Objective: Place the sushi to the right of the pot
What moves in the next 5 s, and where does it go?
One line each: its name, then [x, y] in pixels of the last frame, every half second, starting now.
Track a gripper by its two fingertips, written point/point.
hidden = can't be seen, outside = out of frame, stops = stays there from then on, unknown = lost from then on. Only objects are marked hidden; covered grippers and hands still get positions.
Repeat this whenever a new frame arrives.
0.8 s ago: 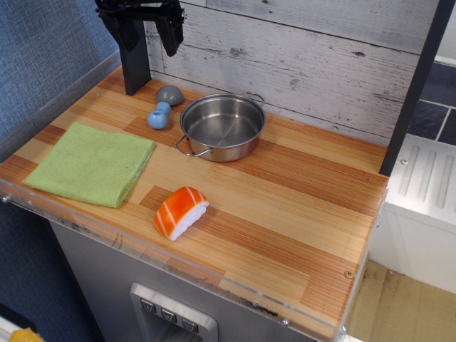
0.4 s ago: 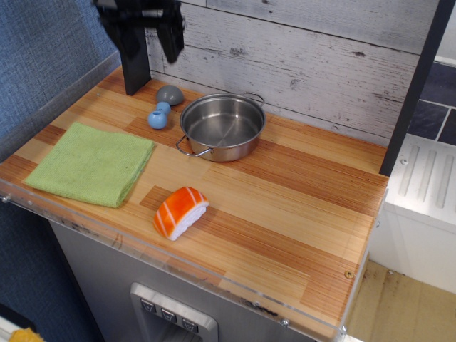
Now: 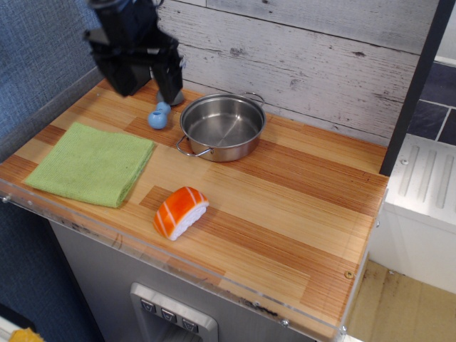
orange salmon sushi: [181, 212] [181, 212] [181, 212] [181, 212] [180, 212] [175, 187] [207, 131] [256, 108] [286, 130] [306, 151] [306, 152]
black robot gripper: [125, 95]/[170, 102] [126, 145]/[170, 162] [133, 186]/[175, 210] [148, 215]/[188, 242] [156, 218]/[190, 241] [152, 190]/[185, 212] [184, 134]/[218, 155] [233, 116]/[266, 133] [264, 136]/[295, 154] [282, 156]/[315, 174] [277, 157]/[315, 176]

